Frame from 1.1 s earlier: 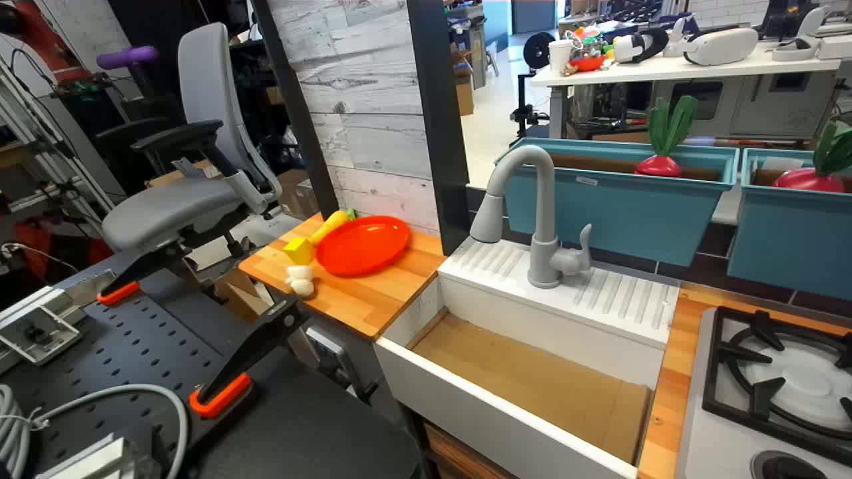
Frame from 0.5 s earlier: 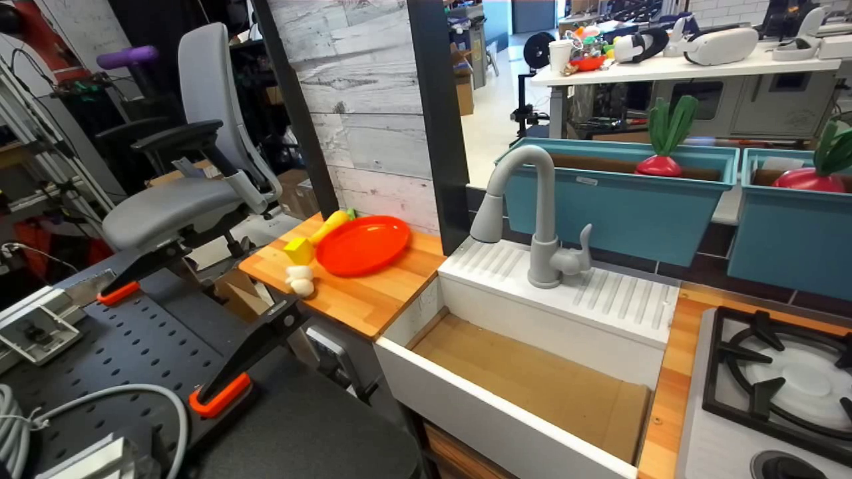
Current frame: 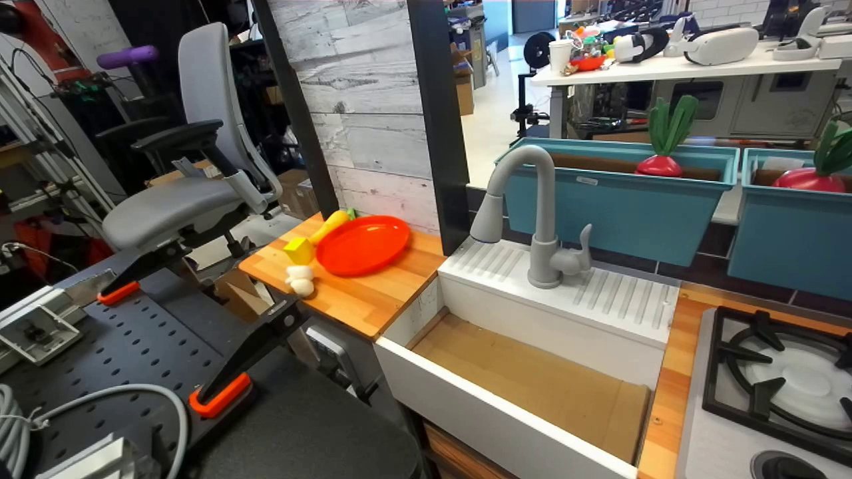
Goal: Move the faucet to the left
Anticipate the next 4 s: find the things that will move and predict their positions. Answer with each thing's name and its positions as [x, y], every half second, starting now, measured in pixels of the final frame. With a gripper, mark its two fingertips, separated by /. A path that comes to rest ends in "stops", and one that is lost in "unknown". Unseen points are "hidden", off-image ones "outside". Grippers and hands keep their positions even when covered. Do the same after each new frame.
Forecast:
gripper: outside [488, 112]/[439, 86] [513, 197]/[468, 163] [520, 199]/[478, 167] [502, 203]/[485, 189] [490, 199]/[480, 189] [473, 175]/[467, 164] [475, 120]/[471, 109] [483, 130]/[470, 101]

